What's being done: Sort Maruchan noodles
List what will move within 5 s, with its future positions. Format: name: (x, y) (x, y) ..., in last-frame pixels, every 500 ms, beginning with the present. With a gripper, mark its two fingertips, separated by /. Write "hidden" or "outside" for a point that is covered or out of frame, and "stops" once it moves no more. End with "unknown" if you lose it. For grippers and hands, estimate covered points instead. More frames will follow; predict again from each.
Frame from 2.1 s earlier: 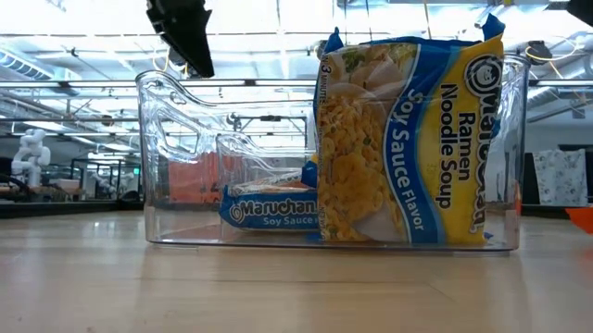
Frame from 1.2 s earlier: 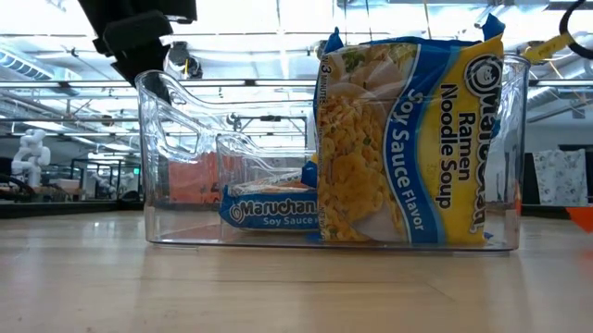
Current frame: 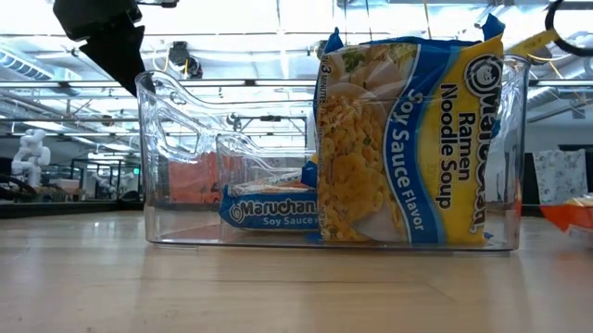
orange ramen packet: (580, 219) (567, 190) (533, 100) (459, 82) (419, 71) (373, 97) (336, 143) (344, 158) (363, 164) (360, 169) (342, 172)
robot's left gripper: (155, 103)/(156, 104) (155, 102)/(155, 104) (172, 94)/(173, 98) (183, 102)/(186, 106) (217, 101)/(220, 103) (217, 99)/(220, 101) (205, 99)/(206, 101) (184, 48)/(185, 48) (160, 69)/(163, 70) (159, 80)/(160, 77) (166, 87)/(168, 85)
robot's right gripper: outside outside (550, 72)/(550, 72) (475, 58)/(475, 58) (424, 26)/(424, 26) (362, 56)/(362, 56) (324, 116)/(324, 116) (347, 76)/(348, 83) (407, 89)/(403, 93) (420, 122)/(417, 124) (377, 133)/(377, 133)

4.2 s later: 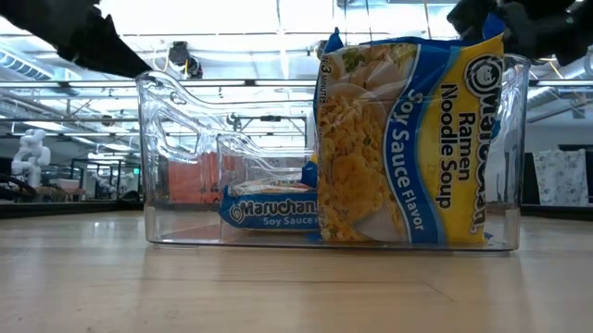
orange ramen packet: (371, 166) (353, 170) (335, 174) (317, 178) stops
robot's left gripper: (156, 78)/(159, 76) (162, 83)/(164, 82) (167, 88)/(169, 86) (168, 86)/(171, 83) (156, 109)/(158, 108) (144, 132)/(144, 132) (142, 113)/(142, 113) (142, 110)/(141, 110) (142, 110)/(142, 110) (138, 82)/(137, 82) (146, 77)/(146, 77)
robot's right gripper: (411, 83)/(405, 88) (399, 140)/(399, 140) (367, 136)/(367, 136) (346, 120)/(346, 120) (382, 86)/(382, 86) (411, 111)/(411, 111) (421, 126)/(421, 126) (424, 111)/(424, 111) (432, 109)/(432, 109) (443, 111)/(443, 111) (443, 103)/(443, 103)

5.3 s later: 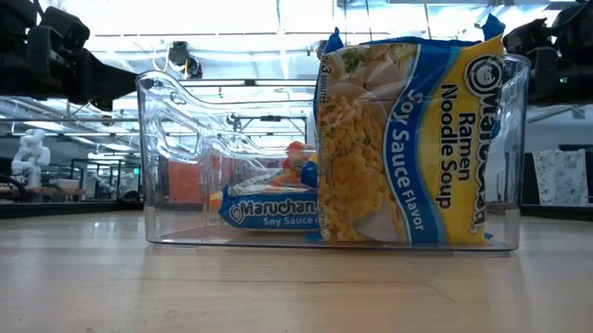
robot's right gripper: (441, 98)/(441, 98) (441, 99)/(441, 99) (441, 115)/(441, 115) (446, 103)/(446, 103) (458, 105)/(458, 105) stops

